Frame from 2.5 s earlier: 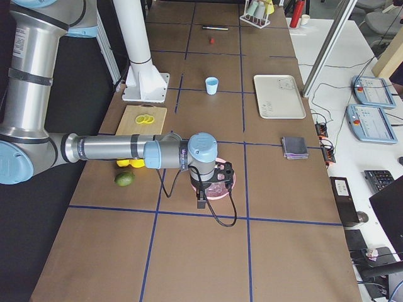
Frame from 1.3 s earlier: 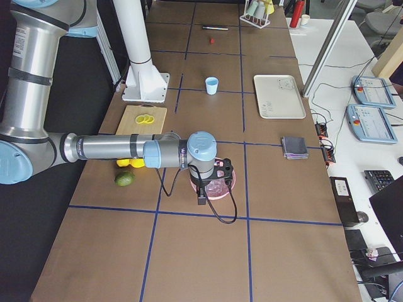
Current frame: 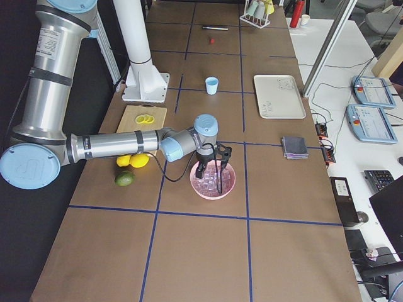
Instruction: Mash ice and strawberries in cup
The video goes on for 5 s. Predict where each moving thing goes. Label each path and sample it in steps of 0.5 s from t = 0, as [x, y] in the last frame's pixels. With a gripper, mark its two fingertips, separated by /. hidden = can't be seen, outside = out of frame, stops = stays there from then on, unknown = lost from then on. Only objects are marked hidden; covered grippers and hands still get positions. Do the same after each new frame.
clear ice cube: [204, 176] [204, 176] [204, 176] [204, 175] [204, 175] [205, 166] [211, 134] [214, 105] [212, 88] [210, 77] hidden
robot's right gripper: [207, 161]/[201, 177] [209, 163]/[202, 178] [211, 165]/[204, 179] [211, 167]/[205, 180] [209, 170]/[206, 177] [210, 162]/[209, 166] [217, 129]/[215, 133] [216, 93]/[214, 96] [211, 74]/[210, 77] stops

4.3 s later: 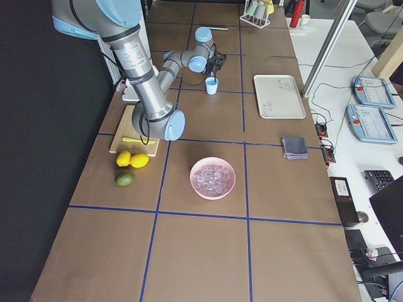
robot's right gripper: [211, 73]/[210, 76] [211, 76]/[210, 79] [214, 75]/[209, 84] [218, 86]/[212, 98] [216, 112]/[216, 126] [216, 142]/[221, 158] [216, 160]/[222, 176] [216, 167]/[222, 183] [215, 169]/[221, 184] [215, 170]/[220, 182] [216, 171]/[218, 176]

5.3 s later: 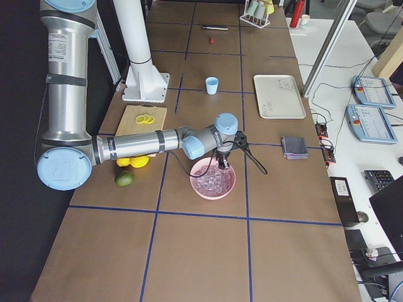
clear ice cube: [224, 168] [224, 139] [219, 112] [213, 86] [212, 76] hidden hidden hidden hidden hidden hidden
robot's right gripper: [218, 161]/[220, 166] [220, 132]/[222, 137] [220, 95]/[220, 100] [214, 74]/[213, 78] [213, 69]/[213, 74] [213, 73]/[212, 78] [214, 70]/[212, 82] [218, 82]/[216, 95] [217, 112]/[216, 126] [209, 142]/[208, 158] [206, 161]/[204, 178]

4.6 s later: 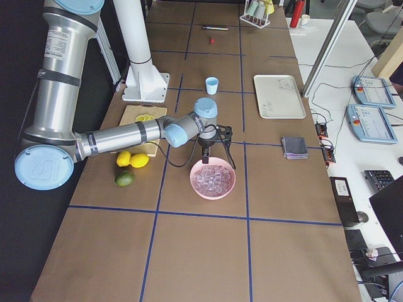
clear ice cube: [212, 184] [212, 184] [212, 184] [212, 182] [212, 178] [213, 154] [214, 112] [212, 75] [211, 71] [210, 74] [208, 77]
robot's right gripper: [208, 147]/[206, 163] [206, 163]/[205, 180] [212, 170]/[210, 185] [212, 174]/[210, 186] [212, 177]/[211, 182] [217, 154]/[216, 159] [217, 105]/[215, 110] [212, 73]/[210, 76] [213, 68]/[211, 72] [212, 74]/[210, 77] [213, 75]/[208, 80]

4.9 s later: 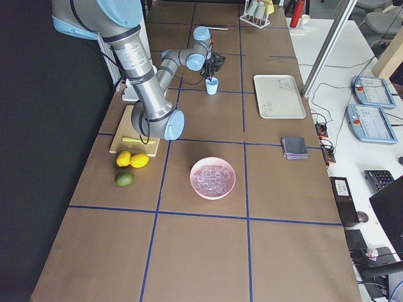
robot's left gripper: outside outside/[215, 1] [215, 16]/[215, 21] [213, 34]/[213, 40] [213, 38]/[212, 43] [213, 39]/[212, 45] [212, 42]/[212, 45] [213, 44]/[213, 45] [214, 57]/[215, 58] [213, 71]/[215, 72] [214, 77]/[215, 79]
robot's right gripper: [212, 75]/[209, 79] [218, 73]/[210, 84] [222, 81]/[216, 94] [223, 91]/[218, 104] [223, 92]/[218, 105] [223, 92]/[218, 106] [223, 92]/[218, 105] [223, 91]/[218, 104] [223, 89]/[218, 103] stops

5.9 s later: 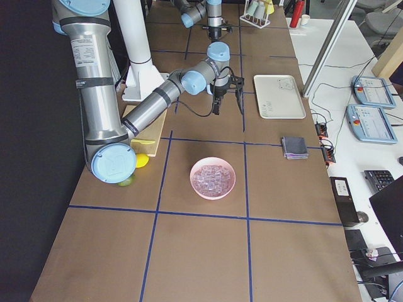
robot's left gripper: [215, 58]/[217, 61] [214, 34]/[213, 38] [216, 21]/[214, 27] [216, 20]/[215, 26] [217, 25]/[217, 30] [217, 26]/[217, 32] [218, 27]/[218, 32] [218, 28]/[218, 33] [218, 29]/[218, 33] [218, 31]/[218, 33] [224, 32]/[223, 34]
robot's right gripper: [221, 99]/[217, 113] [223, 119]/[221, 135] [225, 139]/[227, 157] [225, 146]/[228, 164] [225, 145]/[229, 164] [226, 144]/[229, 163] [226, 144]/[229, 162] stops

